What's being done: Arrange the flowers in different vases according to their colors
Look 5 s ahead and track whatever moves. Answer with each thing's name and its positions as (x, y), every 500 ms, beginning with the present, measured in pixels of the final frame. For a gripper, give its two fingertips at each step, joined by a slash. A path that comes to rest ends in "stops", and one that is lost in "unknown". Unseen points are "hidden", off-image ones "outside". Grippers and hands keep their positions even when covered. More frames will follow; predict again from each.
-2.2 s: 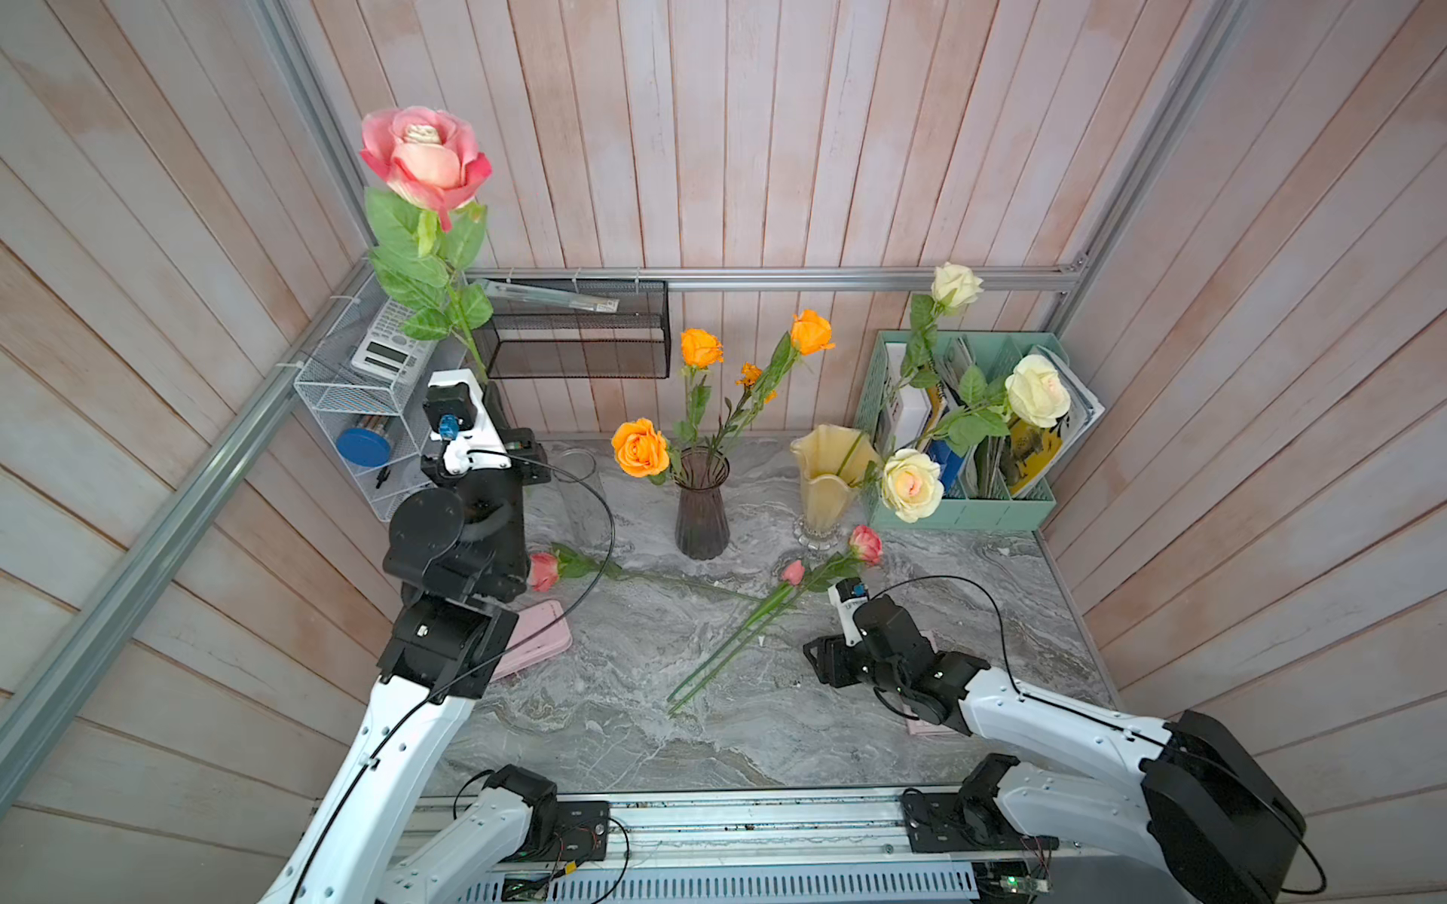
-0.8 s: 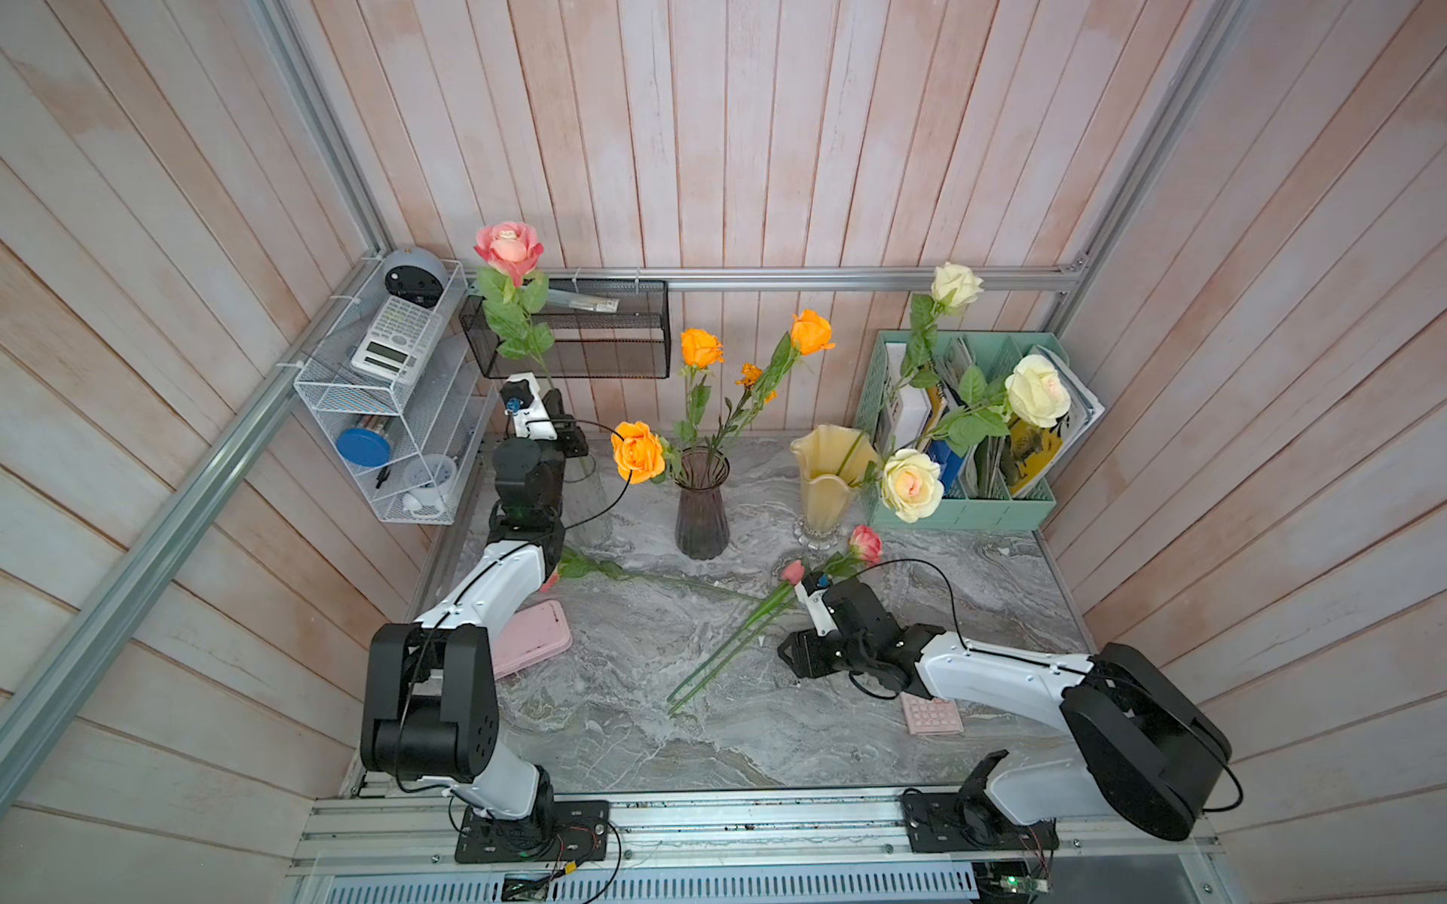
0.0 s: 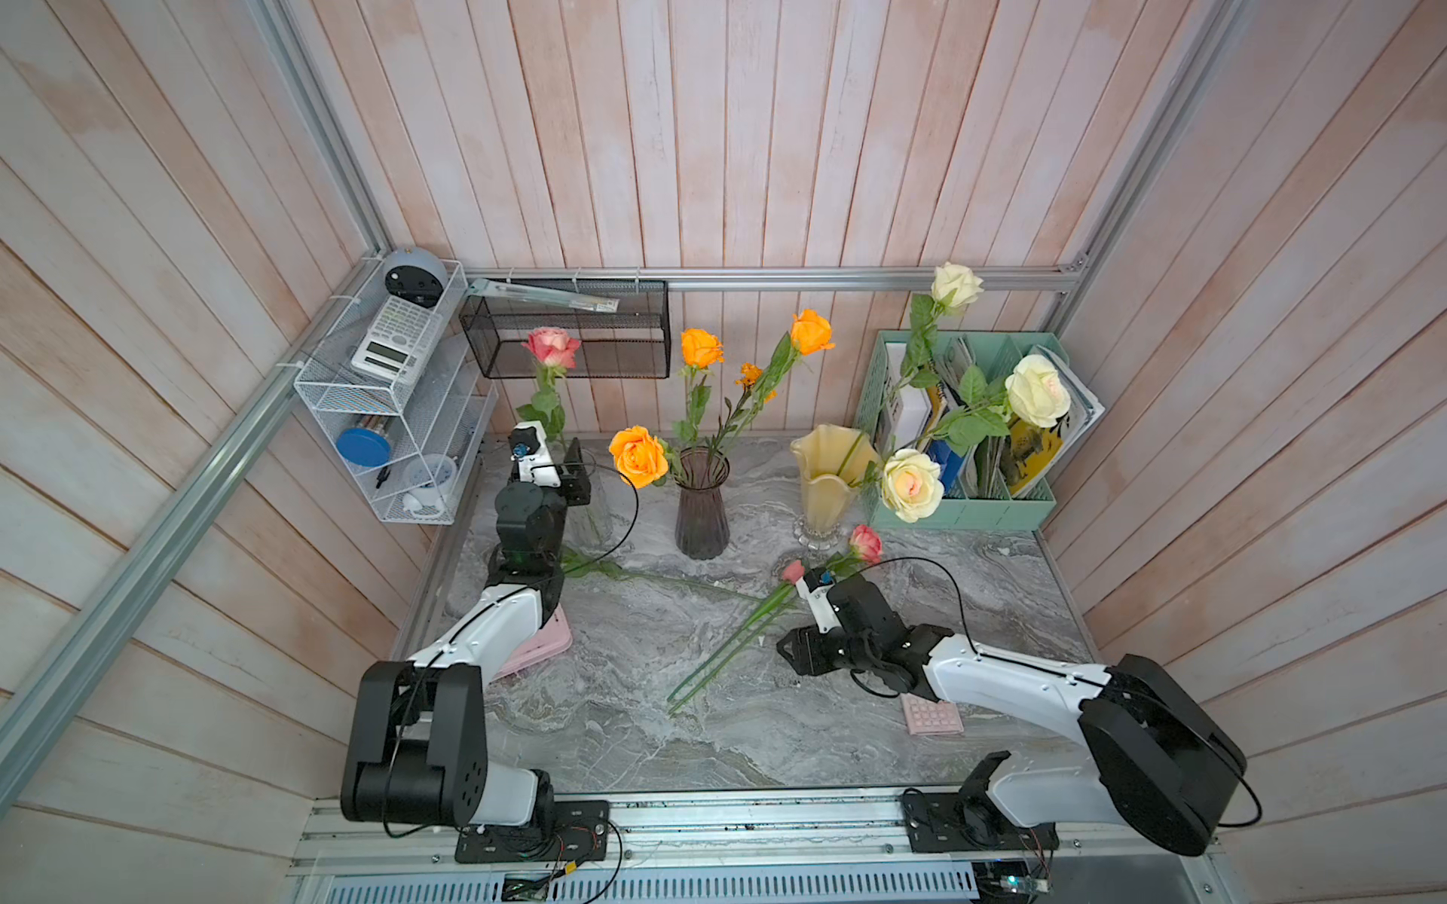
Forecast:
pink tulip: (739, 631) (739, 631) (739, 631) (739, 631) (739, 631) (739, 631) (739, 631) (735, 626) (730, 621) (739, 624) (709, 560)
robot's left gripper: (545, 444)/(577, 441) (587, 507)/(629, 510) (713, 589)/(741, 608) (733, 614)/(751, 631) (732, 623)/(746, 636) (732, 623)/(742, 632) (731, 624)/(744, 635) (731, 626)/(739, 633) (733, 627)/(736, 629) (742, 629)/(743, 631) (735, 585)/(737, 586)
robot's right gripper: (777, 648)/(803, 641) (813, 626)/(841, 624) (848, 638)/(878, 641) stops

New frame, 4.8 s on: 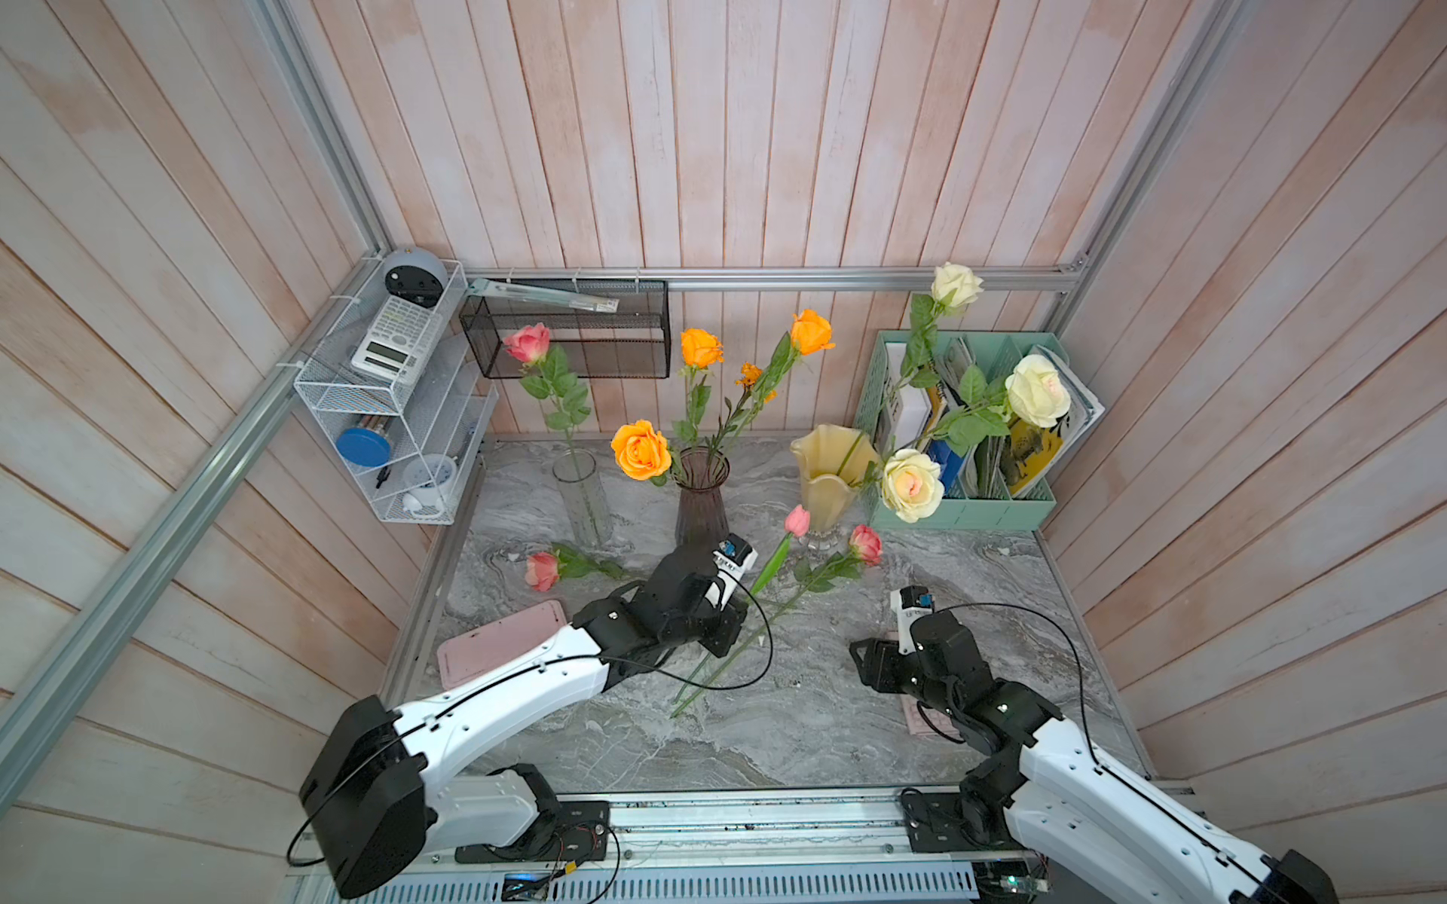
pink tulip: (746, 599) (634, 483) (549, 392) (510, 350) (533, 375) (545, 400) (558, 431) (572, 477) stops
robot's left gripper: (744, 607)/(745, 608) (654, 516)/(657, 517) (520, 406)/(524, 406) (519, 371)/(522, 371) (547, 393)/(549, 393) (552, 398)/(554, 398) (559, 425)/(561, 425) (554, 435)/(573, 434) (528, 450)/(573, 448) (615, 505)/(665, 519) (730, 597)/(764, 624)
robot's right gripper: (852, 647)/(881, 649) (849, 650)/(878, 652) (847, 654)/(876, 655) (841, 647)/(871, 647) (832, 639)/(862, 640) (828, 637)/(857, 636) (825, 638)/(854, 637) (824, 636)/(852, 635) (831, 635)/(858, 633) (843, 643)/(872, 647) (873, 644)/(903, 655)

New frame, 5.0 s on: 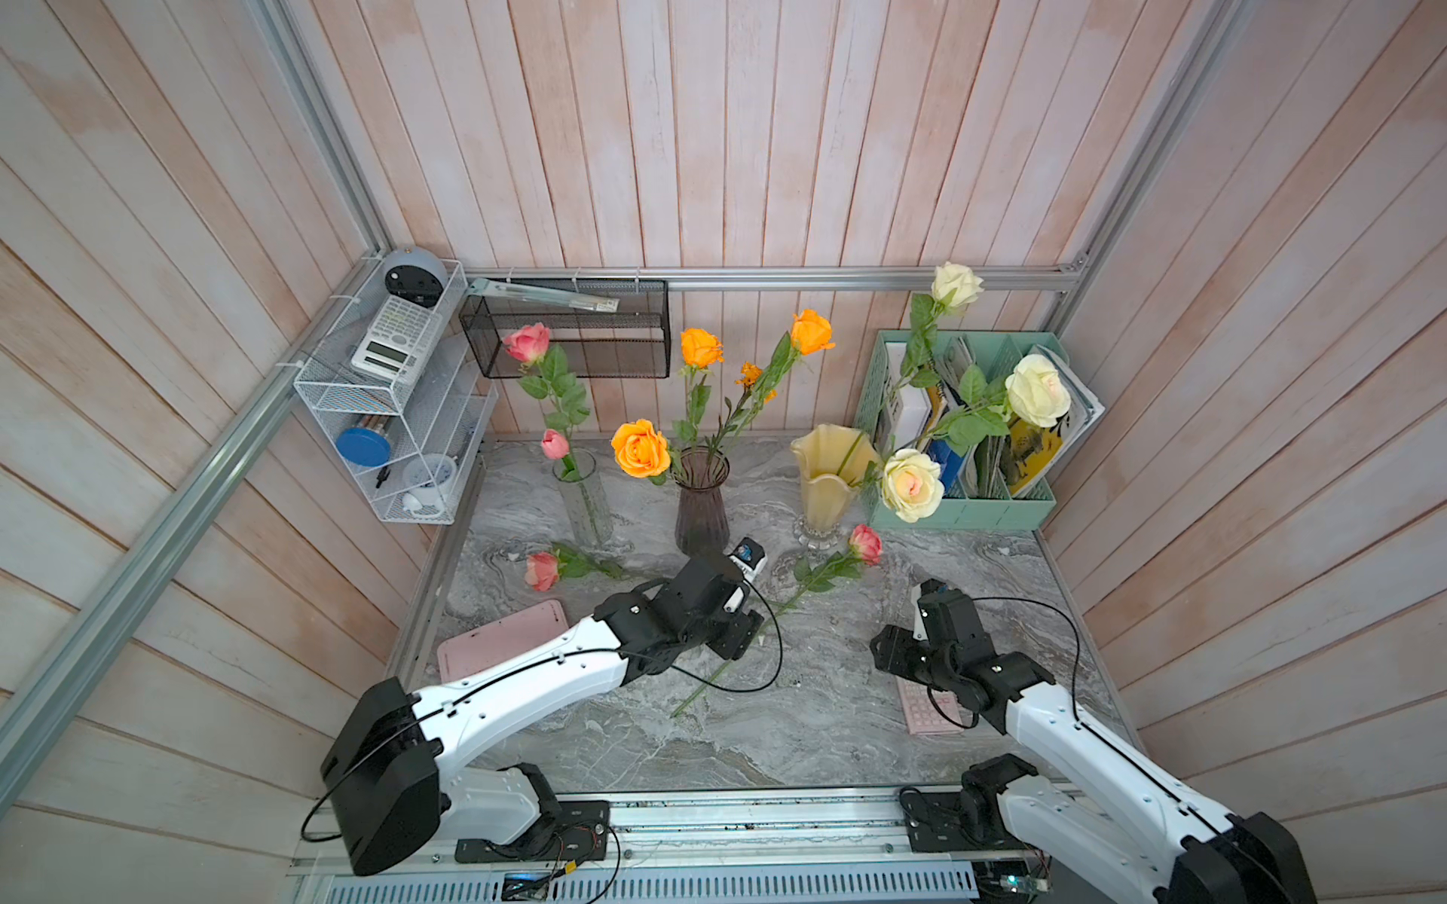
full pink rose: (789, 606) (789, 606) (789, 606) (789, 606) (789, 606) (782, 615) (769, 633) (757, 640) (744, 696) stops
robot's left gripper: (725, 596)/(760, 623) (749, 627)/(774, 654) (753, 623)/(773, 644) (755, 626)/(768, 638) (760, 628)/(764, 632) (754, 637)/(756, 638) (745, 651)/(747, 652) (729, 663)/(730, 664) (706, 650)/(720, 664) (721, 673)/(748, 693) (729, 686)/(755, 704)

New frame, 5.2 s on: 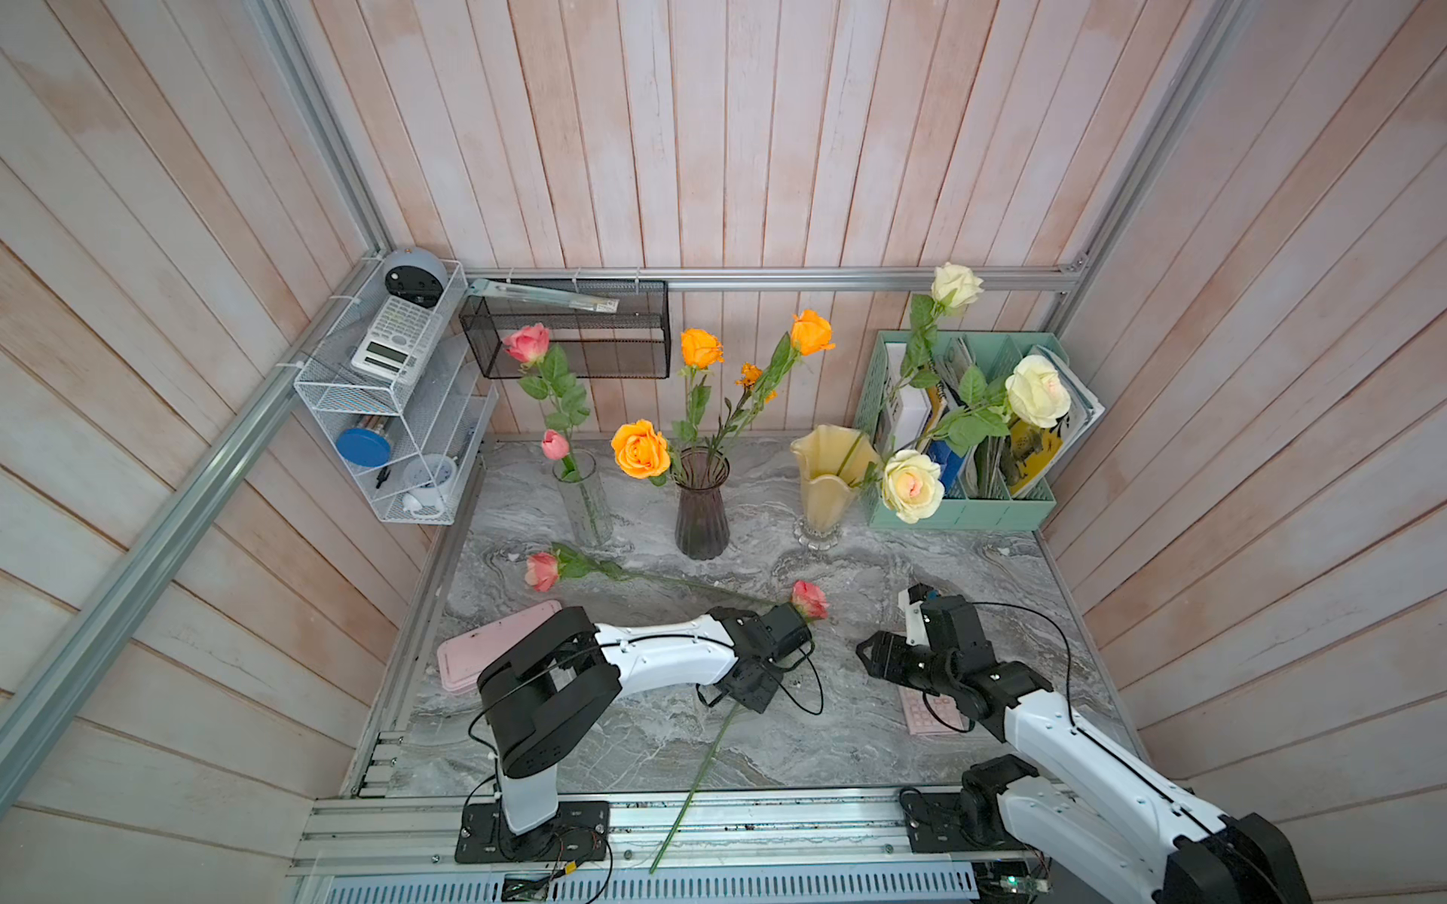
full pink rose: (744, 696) (748, 680) (760, 635) (718, 599) (615, 416) (496, 294) (425, 287) (439, 299) (471, 351) (500, 412) (507, 432)
cream rose: (891, 486) (891, 486) (891, 486) (891, 486) (891, 486) (891, 486) (891, 486) (891, 486) (891, 486) (891, 486) (861, 466)
robot's left gripper: (742, 683)/(754, 691) (756, 667)/(759, 669) (760, 634)/(762, 636) (711, 636)/(714, 639) (628, 461)/(633, 463) (470, 337)/(476, 337) (439, 337)/(444, 336) (458, 335)/(463, 334) (489, 375)/(493, 374) (507, 415)/(531, 408) (479, 450)/(525, 431)
robot's right gripper: (858, 649)/(885, 657) (858, 648)/(886, 656) (858, 648)/(886, 656) (858, 648)/(886, 657) (858, 650)/(885, 658) (857, 652)/(885, 661) (855, 654)/(883, 662) (852, 650)/(880, 659) (849, 644)/(877, 652) (806, 603)/(834, 605) (737, 578)/(761, 563)

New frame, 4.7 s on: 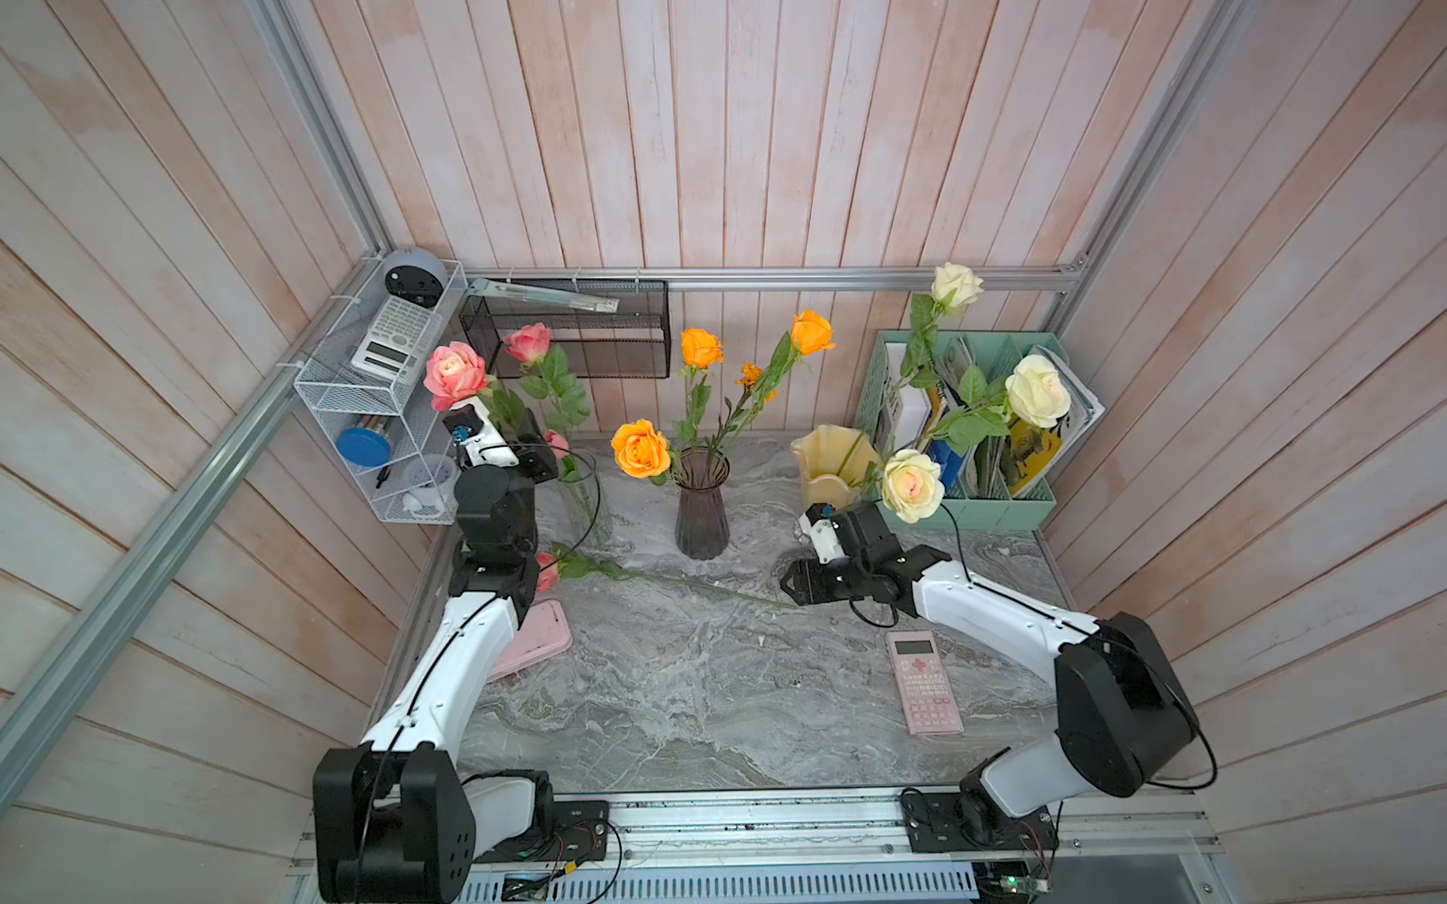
salmon pink rose: (638, 579) (638, 579) (638, 579) (638, 579) (638, 579) (638, 580) (635, 596) (623, 632) (602, 592) (571, 536) (555, 506)
cream rose: (891, 486) (841, 452) (894, 487) stops
robot's left gripper: (498, 422)/(529, 412) (493, 489)/(538, 465) (515, 551)/(560, 525) (558, 598)/(605, 578) (559, 603)/(606, 583) (557, 607)/(604, 587) (549, 612)/(595, 592) (572, 611)/(613, 592) (609, 587)/(639, 573) (594, 579)/(615, 561) (593, 610)/(622, 585)
robot's right gripper: (780, 585)/(807, 581) (713, 597)/(733, 576) (710, 609)/(727, 585) (716, 605)/(731, 580) (716, 606)/(726, 587) (720, 603)/(720, 602) (720, 632)/(721, 630) (718, 658)/(719, 655) (701, 630)/(702, 627) (687, 602)/(689, 599) (671, 580)/(672, 577)

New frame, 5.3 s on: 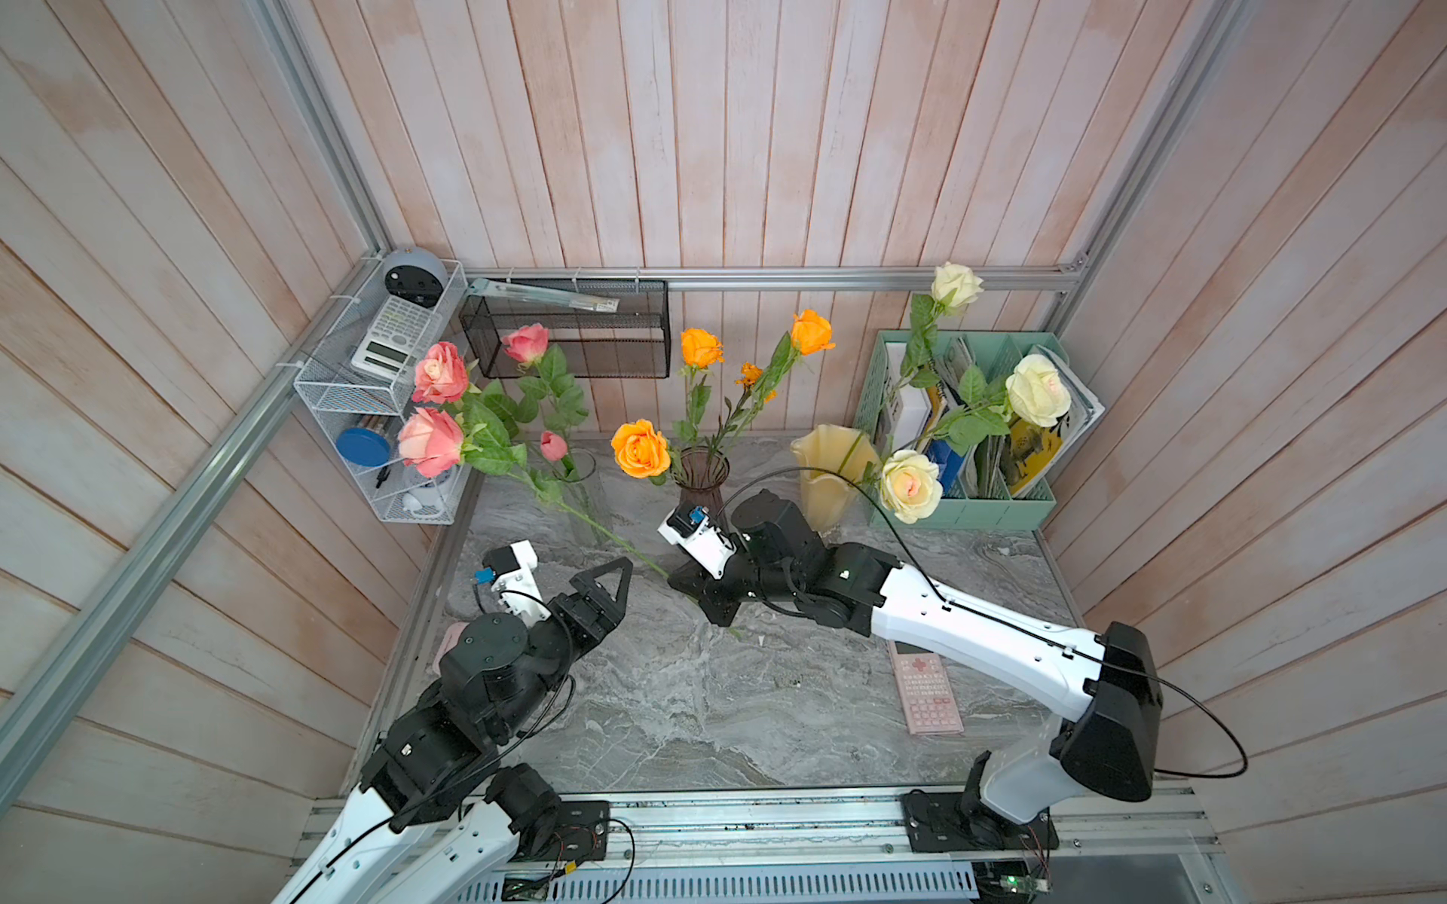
salmon pink rose: (554, 502) (556, 515) (565, 546) (603, 629) (610, 621) (618, 612) (619, 610) (619, 605) (618, 591) (613, 580) (605, 584)
robot's left gripper: (602, 587)/(630, 563) (610, 573)/(629, 561) (624, 562)/(625, 562) (617, 533)/(618, 533) (570, 577)/(622, 561) (560, 587)/(612, 569) (552, 593)/(605, 574) (552, 603)/(605, 584) (564, 658)/(603, 627) (594, 660)/(627, 624) (614, 638)/(640, 602)
robot's right gripper: (669, 584)/(671, 581) (669, 594)/(671, 591) (671, 602)/(673, 599) (671, 603)/(673, 601) (669, 656)/(680, 639) (672, 685)/(684, 665) (679, 679)/(689, 660) (686, 668)/(687, 665) (693, 641)/(695, 638) (694, 648)/(696, 644) (689, 659)/(691, 655)

